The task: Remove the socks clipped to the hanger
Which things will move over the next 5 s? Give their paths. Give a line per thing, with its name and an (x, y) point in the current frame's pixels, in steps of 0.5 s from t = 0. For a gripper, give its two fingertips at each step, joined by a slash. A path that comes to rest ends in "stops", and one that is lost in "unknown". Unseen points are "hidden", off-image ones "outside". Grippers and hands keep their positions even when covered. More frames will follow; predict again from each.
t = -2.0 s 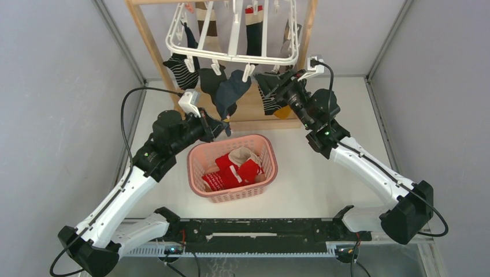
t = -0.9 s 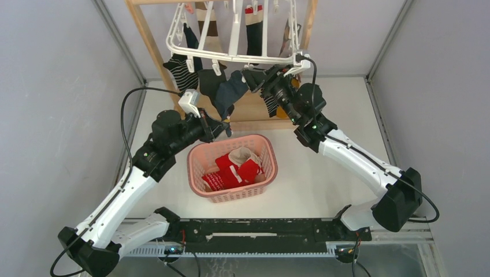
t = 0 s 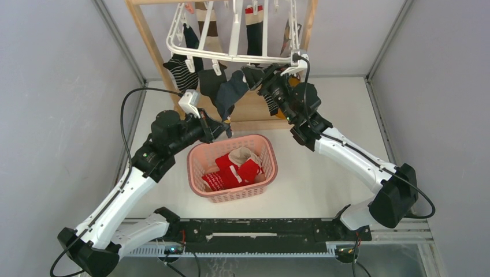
navy blue sock: (230, 95) (230, 95) (231, 101) (231, 120) (229, 136) (227, 144) (227, 160) (228, 170) stops
robot's left gripper: (227, 125)/(227, 125) (227, 125)/(227, 125) (227, 126)/(227, 126) (226, 127)/(226, 127) (224, 137)/(224, 137) (223, 145)/(223, 145) (218, 155)/(220, 155) (208, 160)/(224, 159) stops
robot's right gripper: (243, 67)/(252, 67) (245, 65)/(252, 65) (248, 64)/(250, 64) (249, 63)/(250, 63) (246, 64)/(252, 64) (244, 72)/(255, 72) (251, 86)/(261, 86) (260, 100)/(270, 100) (272, 110)/(283, 109) (284, 103)/(297, 102) (269, 89)/(273, 87)

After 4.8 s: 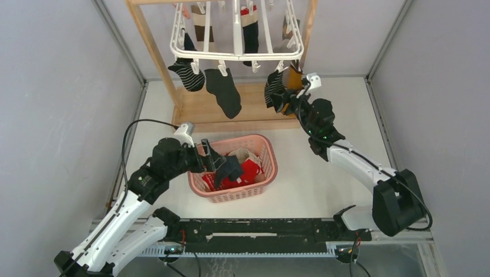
black sock with white stripes: (274, 90) (269, 90) (272, 87) (279, 88) (276, 87) (281, 88) (286, 87) stops
robot's right gripper: (271, 93)/(282, 90) (266, 89)/(267, 89) (265, 91)/(266, 90) (266, 91)/(273, 88) (269, 96)/(276, 92) (272, 95)/(286, 90) (279, 91)/(298, 86) (293, 87)/(311, 84) (301, 82)/(318, 80) (301, 80)/(315, 78) (298, 78)/(306, 76)

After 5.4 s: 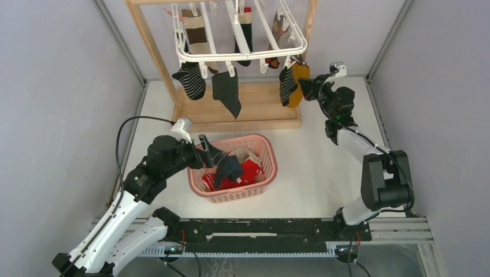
mustard yellow sock: (298, 82) (295, 87) (284, 105) (267, 115) (252, 122) (245, 123) (243, 125) (242, 126) (245, 125) (253, 117) (256, 110)
white clip hanger: (238, 24) (240, 28) (237, 27) (232, 31) stops
black sock with white stripes: (287, 85) (282, 85) (272, 89) (262, 90) (244, 97) (244, 94) (243, 94) (240, 96) (244, 94) (246, 96) (249, 94)
robot's left gripper: (207, 153)/(224, 153) (207, 153)/(223, 153) (209, 152)/(225, 152) (216, 151)/(232, 153) (221, 146)/(236, 149) (225, 141)/(238, 146) (229, 137)/(243, 142) (238, 137)/(242, 139) (241, 138)/(241, 138) (243, 130)/(243, 130) (241, 126)/(241, 126)
robot's right gripper: (300, 79)/(300, 78) (296, 78)/(296, 78) (285, 95)/(285, 95) (263, 112)/(263, 112) (246, 122)/(246, 122) (241, 120)/(241, 120) (236, 120)/(236, 120) (235, 121)/(235, 121) (236, 123)/(237, 122) (252, 121)/(260, 117) (278, 110)/(295, 110)

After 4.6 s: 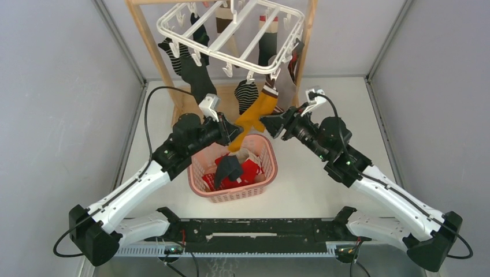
mustard yellow sock: (255, 115) (256, 110) (255, 110) (255, 109) (255, 109) (255, 109) (255, 109) (254, 109) (250, 123) (243, 150) (242, 152)
robot's left gripper: (242, 128)/(243, 128) (240, 125)/(240, 125) (239, 123)/(239, 123) (239, 122)/(239, 122) (238, 123)/(239, 123) (238, 123)/(239, 123) (239, 123)/(239, 123) (238, 123)/(238, 123) (238, 123)/(238, 123) (235, 124)/(235, 124) (231, 123)/(234, 124)
robot's right gripper: (261, 117)/(271, 114) (283, 109)/(300, 109) (292, 96)/(306, 98) (283, 79)/(295, 79) (277, 71)/(291, 71) (273, 69)/(289, 69) (270, 67)/(285, 66) (268, 66)/(279, 65) (272, 66)/(274, 65) (272, 66)/(274, 66) (265, 72)/(278, 70)

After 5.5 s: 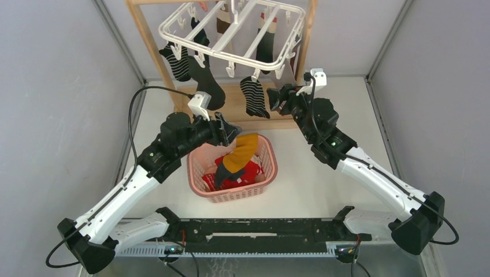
robot's left gripper: (227, 125)/(241, 129) (223, 129)/(241, 133) (215, 132)/(234, 133) (211, 136)/(231, 137) (209, 136)/(229, 137) (208, 137)/(228, 138) (207, 138)/(227, 139) stops
robot's right gripper: (268, 90)/(283, 88) (258, 122)/(270, 119) (244, 142)/(254, 139) (240, 156)/(254, 153) (240, 154)/(255, 151) (244, 149)/(253, 148) (241, 149)/(250, 148) (237, 150)/(252, 147) (232, 144)/(249, 143) (238, 147)/(245, 146) (240, 146)/(240, 146)

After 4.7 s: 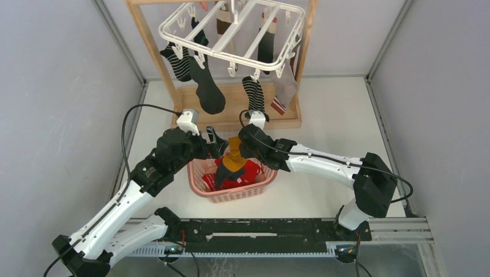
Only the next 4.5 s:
mustard yellow sock: (236, 154) (236, 151) (238, 146) (231, 153) (222, 168) (214, 180) stops
robot's left gripper: (207, 140)/(227, 142) (205, 140)/(225, 141) (201, 144)/(220, 144) (190, 147)/(210, 144) (186, 148)/(206, 145) (185, 148)/(205, 144) (187, 148)/(206, 145) (191, 147)/(210, 144) (195, 145)/(215, 142) (196, 145)/(216, 142)
robot's right gripper: (241, 147)/(242, 147) (237, 144)/(237, 144) (242, 142)/(242, 142) (229, 150)/(229, 150) (212, 169)/(212, 169) (207, 181)/(215, 173) (214, 168)/(222, 159) (247, 144)/(256, 138) (277, 123)/(287, 119) (298, 104)/(308, 102)

